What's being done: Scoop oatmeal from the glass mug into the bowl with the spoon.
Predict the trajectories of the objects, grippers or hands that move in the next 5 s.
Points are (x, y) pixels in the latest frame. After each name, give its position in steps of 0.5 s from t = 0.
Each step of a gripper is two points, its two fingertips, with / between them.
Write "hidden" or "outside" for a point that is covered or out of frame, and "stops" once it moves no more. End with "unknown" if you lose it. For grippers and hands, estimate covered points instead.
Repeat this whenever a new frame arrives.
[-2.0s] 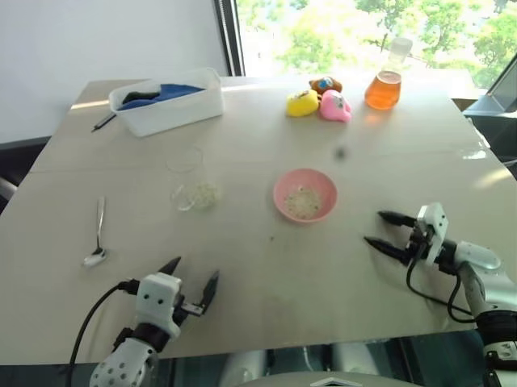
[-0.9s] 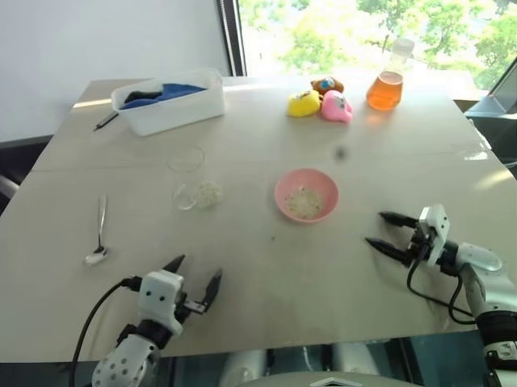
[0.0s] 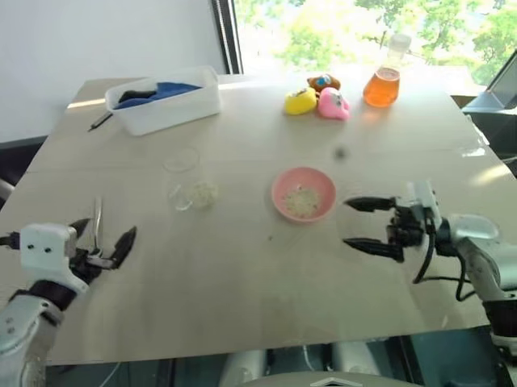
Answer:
metal spoon: (95, 236) (91, 236) (93, 235) (100, 242) (107, 250) (132, 262) (201, 263) (226, 247) (252, 231) (267, 222) (267, 221)
left gripper: (90, 219)/(135, 227) (69, 228)/(113, 221) (71, 237)/(111, 232) (86, 244)/(113, 241) (102, 252)/(115, 250) (131, 263)/(136, 263) (200, 260)/(204, 261) (224, 244)/(229, 246) (249, 229)/(253, 231) (260, 218)/(266, 223) (246, 211)/(261, 227)
right gripper: (343, 202)/(343, 240) (314, 198)/(315, 242) (310, 192)/(310, 238) (311, 194)/(311, 240) (313, 196)/(313, 242) (313, 199)/(311, 241) (307, 206)/(301, 237) (294, 198)/(291, 218) (281, 189)/(281, 200) (272, 185)/(275, 189) (273, 184)/(276, 189)

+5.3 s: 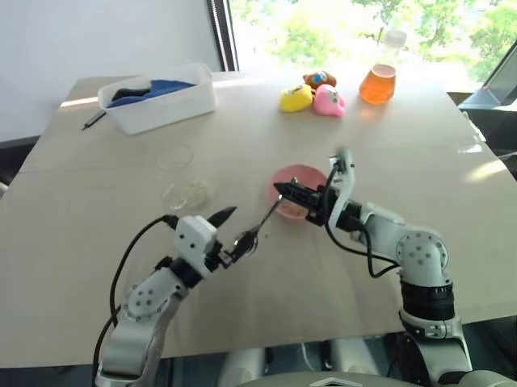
metal spoon: (267, 221) (270, 201) (272, 187) (273, 185) (273, 183) (274, 184) (275, 185) (275, 184) (274, 186) (271, 160) (260, 135)
clear glass mug: (183, 177) (183, 176) (183, 176) (183, 175) (183, 174) (183, 174) (183, 173) (182, 174) (185, 173) (194, 173) (224, 177)
left gripper: (237, 206)/(258, 229) (178, 207)/(210, 219) (137, 201)/(176, 204) (138, 192)/(175, 195) (138, 183)/(173, 185) (147, 181)/(167, 181) (156, 182)/(160, 181) (154, 176)/(159, 175) (151, 166)/(157, 167) (161, 163)/(166, 165) (199, 159)/(204, 163)
right gripper: (274, 184)/(276, 189) (283, 163)/(286, 168) (290, 148)/(293, 153) (291, 147)/(294, 152) (292, 146)/(294, 150) (293, 148)/(295, 152) (294, 149)/(296, 154) (294, 149)/(296, 154) (291, 150)/(294, 155) (290, 123)/(293, 128) (274, 92)/(276, 97)

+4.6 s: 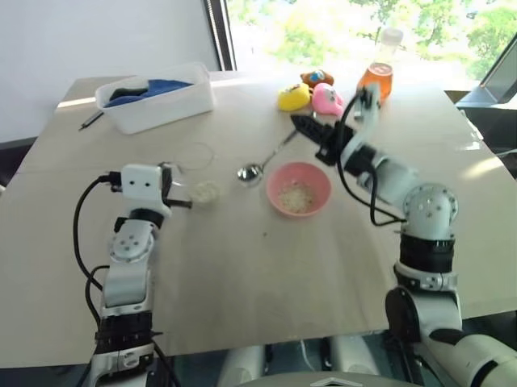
metal spoon: (271, 154) (258, 131) (250, 167) (246, 175) (259, 149) (269, 134) (277, 125) (285, 115) (326, 144) (317, 152) (303, 111)
clear glass mug: (196, 173) (231, 177) (235, 180) (235, 182) (240, 179) (242, 176) (244, 174) (246, 171) (243, 171) (241, 174) (241, 175)
left gripper: (163, 163)/(169, 165) (208, 158)/(213, 162) (215, 157)/(220, 161) (218, 157)/(223, 161) (219, 156)/(224, 160) (220, 154)/(225, 158) (222, 151)/(226, 156) (223, 149)/(228, 154) (221, 151)/(226, 155) (218, 153)/(223, 158) (218, 155)/(223, 159)
right gripper: (290, 116)/(292, 121) (270, 86)/(272, 91) (246, 133)/(249, 137) (247, 142)/(249, 146) (271, 108)/(274, 113) (289, 95)/(291, 100) (303, 88)/(304, 93) (317, 81)/(318, 87) (349, 110)/(350, 115) (319, 118)/(322, 121) (316, 75)/(319, 79)

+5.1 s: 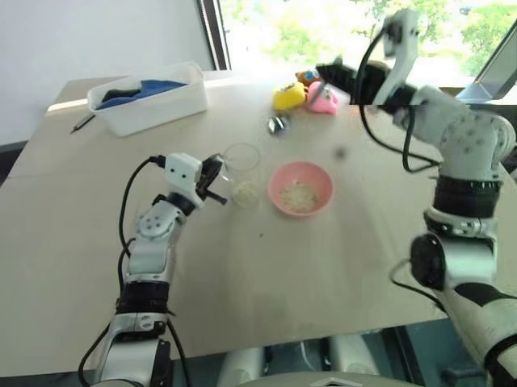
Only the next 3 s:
metal spoon: (301, 102) (267, 139) (248, 158) (244, 176) (245, 180) (249, 179) (250, 179)
clear glass mug: (241, 175) (240, 179) (238, 182) (235, 184) (236, 184) stops
left gripper: (218, 155)/(223, 160) (216, 161)/(221, 165) (212, 166)/(217, 170) (202, 165)/(217, 175) (194, 181)/(217, 191) (183, 203)/(216, 215) (184, 224)/(221, 237)
right gripper: (316, 66)/(318, 71) (273, 95)/(276, 99) (240, 109)/(242, 113) (262, 75)/(260, 79) (300, 104)/(292, 111) (351, 166)/(332, 179) (382, 214)/(357, 231)

